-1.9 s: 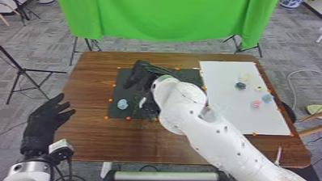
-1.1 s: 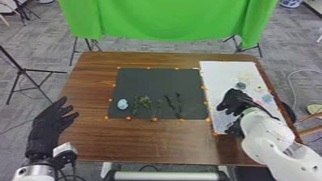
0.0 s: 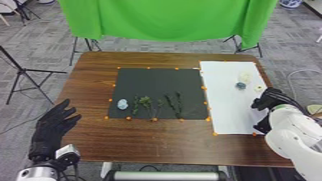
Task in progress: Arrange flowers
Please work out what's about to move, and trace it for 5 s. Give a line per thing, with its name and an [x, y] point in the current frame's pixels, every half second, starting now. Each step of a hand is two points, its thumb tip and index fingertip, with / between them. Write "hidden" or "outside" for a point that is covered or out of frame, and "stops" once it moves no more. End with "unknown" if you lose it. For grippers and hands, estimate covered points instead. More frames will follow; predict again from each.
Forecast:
left robot hand: [81, 116]/[75, 109] [81, 115]/[75, 108] [81, 115]/[75, 107] [81, 114]/[75, 107] [80, 113]/[74, 106] [81, 110]/[75, 103] [86, 99]/[81, 91] [94, 88]/[89, 81] [95, 89]/[90, 81] [96, 90]/[91, 81] [96, 91]/[91, 82]
right robot hand: [259, 109]/[252, 107] [253, 111]/[248, 109] [251, 110]/[248, 107] [247, 107]/[245, 103] [221, 94]/[218, 90] [169, 84]/[166, 80] [140, 85]/[138, 81] [140, 88]/[137, 84] [137, 89]/[132, 85] stops

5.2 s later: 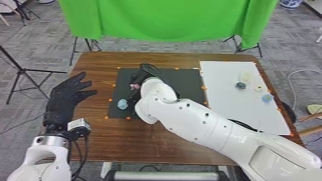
pink flower: [135, 86] [133, 91] [132, 94] stops
left robot hand: [97, 92]/[92, 82] [97, 92]/[92, 83] [95, 95]/[90, 86] [90, 102]/[85, 94] [85, 109]/[79, 102] [82, 114]/[77, 106] [83, 114]/[78, 107] [85, 114]/[80, 107] stops
right robot hand: [136, 88]/[131, 82] [136, 89]/[129, 82] [150, 91]/[141, 84] [185, 95]/[175, 90] [220, 99]/[210, 96] [249, 103]/[240, 101] [264, 101]/[256, 99] [268, 101]/[262, 98] [267, 102]/[260, 100] [266, 104]/[258, 102] [263, 105]/[257, 103]

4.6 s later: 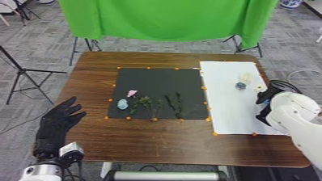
blue flower with yellow centre: [268, 101] hidden hidden hidden hidden hidden hidden [148, 103] [147, 99] [148, 96] hidden
left robot hand: [86, 113]/[81, 106] [86, 113]/[81, 106] [86, 113]/[82, 106] [86, 113]/[82, 106] [85, 113]/[80, 106] [84, 112]/[79, 105] [83, 111]/[79, 104] [83, 110]/[79, 103] [86, 109]/[81, 101] [89, 104]/[85, 97] [89, 104]/[85, 97]
right robot hand: [266, 104]/[257, 103] [263, 105]/[257, 103] [260, 105]/[257, 103] [254, 99]/[252, 97] [224, 86]/[221, 83] [192, 88]/[189, 84] [168, 97]/[164, 94] [149, 104]/[145, 101] [148, 100]/[143, 97] [147, 96]/[142, 93] [147, 97]/[142, 95]

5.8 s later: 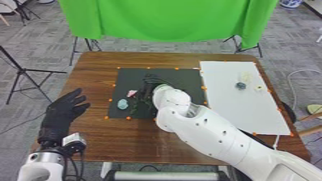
blue flower with yellow centre: hidden hidden [148, 96] [149, 96] [149, 98] [147, 100] stops
dark grey-blue flower: [241, 86] [241, 86] [241, 86] [241, 86] [241, 86] [241, 86] hidden hidden hidden [251, 86] hidden
left robot hand: [90, 105]/[86, 97] [90, 106]/[86, 99] [90, 108]/[86, 100] [90, 108]/[86, 101] [90, 108]/[86, 101] [90, 108]/[86, 101] [89, 110]/[85, 103] [88, 111]/[83, 104] [89, 112]/[85, 105] stops
right robot hand: [146, 99]/[141, 97] [146, 99]/[141, 96] [146, 98]/[140, 96] [146, 99]/[140, 96] [146, 100]/[139, 97] [147, 98]/[138, 95] [175, 93]/[165, 91] [220, 86]/[211, 85] [248, 88]/[241, 87] [260, 87]/[255, 85] [255, 89]/[251, 88]

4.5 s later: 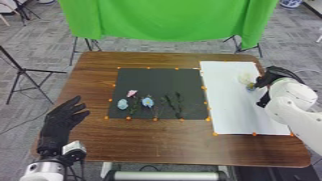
dark grey-blue flower: [251, 86] hidden hidden hidden hidden [189, 77] [182, 81] [170, 89] [158, 97] stops
right robot hand: [260, 87]/[255, 85] [255, 89]/[251, 88] [250, 91]/[246, 90] [242, 92]/[239, 91] [221, 86]/[216, 84] [199, 81]/[194, 78] [183, 83]/[178, 79] [171, 90]/[166, 86] [159, 98]/[154, 94] stops

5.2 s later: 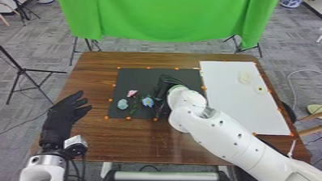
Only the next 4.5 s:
small cream flower: [260, 89] [260, 89] [260, 89] hidden hidden hidden hidden hidden hidden [241, 73]
right robot hand: [159, 99]/[153, 96] [171, 90]/[163, 87] [183, 82]/[172, 78] [222, 78]/[213, 76] [255, 78]/[248, 77] [260, 83]/[252, 82] [261, 90]/[252, 90] [260, 93]/[255, 90] [260, 94]/[257, 91] [245, 76]/[241, 73]

